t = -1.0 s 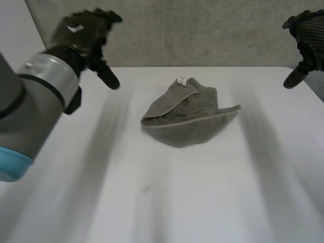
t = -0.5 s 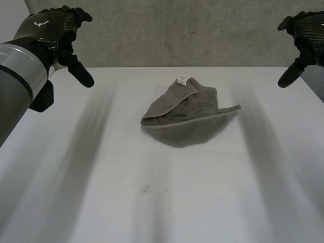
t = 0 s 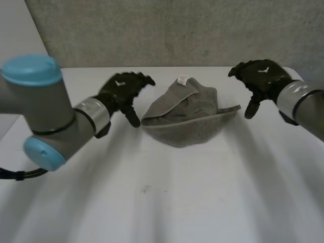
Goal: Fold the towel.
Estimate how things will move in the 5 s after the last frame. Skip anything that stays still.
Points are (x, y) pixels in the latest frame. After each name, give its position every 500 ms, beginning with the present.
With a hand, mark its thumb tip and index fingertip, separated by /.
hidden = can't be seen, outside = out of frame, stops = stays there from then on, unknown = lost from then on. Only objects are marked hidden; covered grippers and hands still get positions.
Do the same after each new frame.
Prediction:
gray towel: (186, 114) (186, 114) (181, 33) (146, 142) (156, 20) (162, 72) (198, 99) (216, 98) (217, 104) (214, 109) (219, 103)
left hand: (137, 125)/(154, 84) (141, 138)/(154, 123) outside (112, 77)/(120, 69) outside outside (116, 141)/(129, 95) (139, 152)/(155, 109) (160, 168)/(174, 123) (174, 185)/(184, 137) (162, 155)/(164, 136)
right hand: (248, 116)/(229, 75) (227, 125)/(219, 111) outside (231, 64)/(222, 52) outside outside (241, 80)/(225, 63) (257, 31)/(243, 16) (256, 33)/(242, 21) (252, 43)/(237, 31) (260, 38)/(245, 25)

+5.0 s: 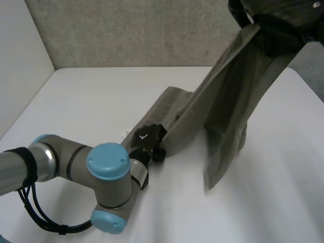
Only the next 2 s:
gray towel: (219, 103) (183, 99) (175, 129) (170, 129) (167, 129)
left hand: (162, 155)/(164, 136) (62, 45)/(70, 36) (98, 89)/(104, 78) (95, 129)/(103, 114) (92, 161)/(102, 142)
right hand: (260, 38)/(245, 25) (286, 38)/(271, 19) (245, 80)/(233, 69) (244, 127)/(231, 115) (244, 165)/(229, 152)

